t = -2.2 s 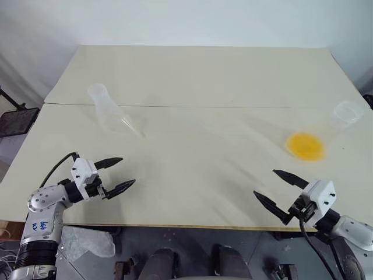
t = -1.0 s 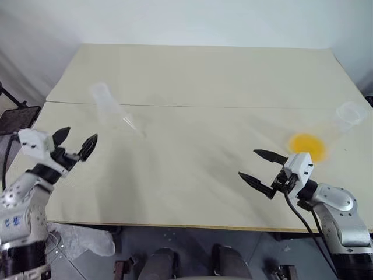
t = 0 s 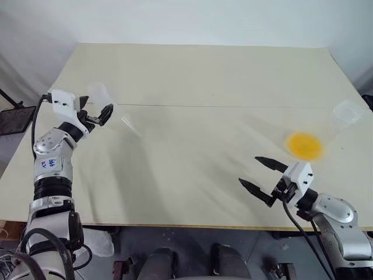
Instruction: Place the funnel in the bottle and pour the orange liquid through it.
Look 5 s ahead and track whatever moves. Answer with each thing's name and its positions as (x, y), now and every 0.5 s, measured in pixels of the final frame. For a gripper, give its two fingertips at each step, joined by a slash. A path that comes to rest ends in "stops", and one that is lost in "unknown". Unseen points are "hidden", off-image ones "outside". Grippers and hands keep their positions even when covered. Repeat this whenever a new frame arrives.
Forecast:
small translucent conical flask: (106, 109) (107, 108) (112, 84) (168, 104) (221, 132) (212, 137) (211, 138) stops
clear funnel: (124, 124) (124, 124) (124, 124) (126, 123) (128, 123) (129, 126) (136, 135) (150, 144) (161, 136) (157, 126) (149, 122)
left gripper: (89, 96)/(112, 104) (91, 93)/(115, 98) (99, 65)/(121, 75) (163, 85)/(179, 99) (225, 113)/(233, 130) (220, 116)/(227, 133) (213, 109)/(222, 132) (184, 104)/(194, 128) (130, 122)/(145, 143) (121, 123)/(138, 141) (120, 114)/(137, 131)
right gripper: (255, 157)/(238, 178) (255, 155)/(238, 175) (256, 153)/(239, 174) (266, 156)/(247, 177) (276, 160)/(256, 181) (276, 158)/(256, 179) (277, 157)/(256, 177) (277, 152)/(257, 174) (275, 152)/(256, 174) stops

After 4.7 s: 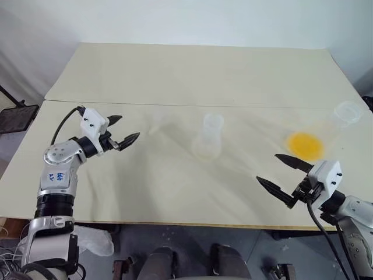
clear funnel: (153, 123) (147, 121) (140, 120) (136, 120) (131, 120) (124, 123) (119, 122) (119, 126) (126, 131) (142, 118) (175, 80)
left gripper: (122, 116)/(140, 133) (119, 112)/(136, 130) (116, 108)/(132, 127) (114, 114)/(129, 132) (115, 111)/(130, 129) (121, 106)/(136, 123) (124, 117)/(128, 121) (126, 122)/(129, 125) (134, 129)/(136, 131) (150, 116)/(152, 119) (184, 84)/(185, 88)

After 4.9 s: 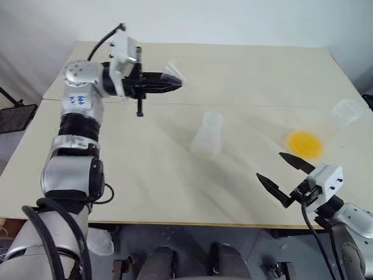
clear funnel: (171, 77) (188, 90) (202, 102) (206, 107) (211, 112) (216, 116) stops
left gripper: (181, 82)/(182, 85) (194, 95)/(195, 98) (206, 107)/(206, 111) (211, 108)/(206, 118) (216, 108)/(206, 125) (221, 105)/(206, 130) (195, 90)/(188, 120) (173, 115)/(174, 143) (173, 137)/(174, 163) stops
right gripper: (279, 153)/(256, 173) (275, 145)/(253, 168) (272, 138)/(251, 162) (272, 137)/(251, 162) (273, 137)/(251, 161) (273, 136)/(251, 161) (289, 137)/(263, 159) (314, 148)/(282, 161) (344, 145)/(308, 151) (360, 132)/(323, 134) (361, 119)/(325, 121)

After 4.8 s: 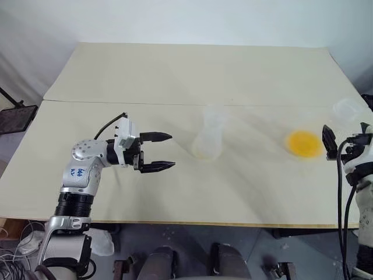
large clear conical flask: (321, 132) (322, 131) (323, 131) (313, 124) (292, 101) (280, 95) (270, 86) (260, 76) (258, 75) (258, 72) (257, 71)
orange liquid: (305, 146) (306, 146) (307, 145) (299, 140) (287, 117) (283, 111) (270, 100) (258, 89) (256, 87) stops
left gripper: (173, 136)/(176, 163) (172, 136)/(175, 162) (171, 135)/(175, 161) (171, 132)/(176, 158) (175, 130)/(179, 156) (177, 129)/(180, 155) (177, 129)/(179, 154) (176, 128)/(178, 153) (176, 126)/(178, 151) (176, 125)/(178, 150) (174, 120)/(176, 146)
right gripper: (361, 123)/(325, 124) (360, 114)/(325, 116) (360, 106)/(325, 108) (344, 94)/(309, 100) (301, 65)/(271, 83) (258, 68)/(242, 97) (239, 71)/(233, 100) (220, 73)/(224, 103) (216, 76)/(222, 103) stops

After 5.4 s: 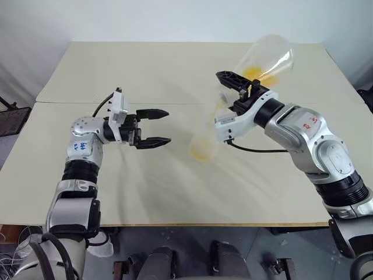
large clear conical flask: (259, 67) (258, 68) (256, 68) (255, 67) (255, 65) (255, 65) (255, 63) (252, 64) (251, 62) stops
orange liquid: (253, 83) (249, 89) (243, 96) (234, 105) (228, 114) (221, 124) (213, 136) (206, 145) (205, 147) stops
left gripper: (170, 114)/(171, 140) (169, 111)/(171, 137) (168, 109)/(169, 136) (166, 108)/(168, 135) (166, 107)/(168, 133) (166, 106)/(168, 132) (165, 106)/(167, 132) (165, 106)/(167, 132) (165, 103)/(167, 129) (164, 100)/(167, 126) (165, 98)/(167, 124)
right gripper: (216, 73)/(222, 99) (214, 76)/(221, 101) (213, 78)/(220, 102) (212, 78)/(219, 102) (211, 77)/(219, 101) (212, 79)/(220, 102) (212, 78)/(220, 101) (209, 80)/(218, 103) stops

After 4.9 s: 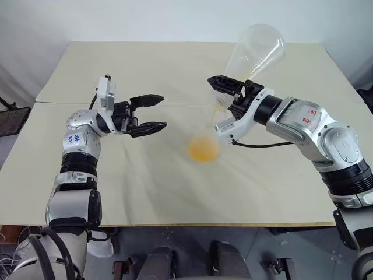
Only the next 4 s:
large clear conical flask: (251, 60) (251, 60) (251, 60) (254, 57) (283, 85) (294, 124) (294, 125) (294, 125) (299, 128)
left gripper: (164, 98)/(167, 124) (166, 99)/(168, 125) (168, 103)/(170, 129) (170, 103)/(171, 129) (170, 104)/(171, 131) (167, 104)/(168, 131) (166, 108)/(167, 134) (164, 111)/(167, 136) (146, 127)/(149, 151)
right gripper: (207, 79)/(217, 101) (207, 80)/(217, 101) (207, 80)/(217, 101) (209, 77)/(219, 99) (272, 46)/(249, 72) (319, 96)/(288, 98) (324, 89)/(293, 94) (327, 68)/(294, 77) (278, 141)/(262, 170)

